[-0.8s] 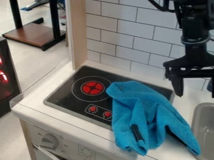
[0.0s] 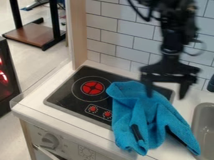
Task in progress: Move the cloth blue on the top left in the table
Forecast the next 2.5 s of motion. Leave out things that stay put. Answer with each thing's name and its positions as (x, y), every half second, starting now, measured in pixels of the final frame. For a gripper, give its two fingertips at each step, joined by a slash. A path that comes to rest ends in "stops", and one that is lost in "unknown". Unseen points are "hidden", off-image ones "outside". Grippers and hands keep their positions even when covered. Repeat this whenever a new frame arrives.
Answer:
blue cloth: (147, 117) (147, 117) (146, 115) (130, 101) (110, 90) (103, 88)
black robot gripper: (149, 97)/(181, 99) (138, 109)/(166, 110) (131, 115)/(155, 114) (117, 103)/(139, 98) (99, 94)/(118, 87) (92, 91)/(111, 84)

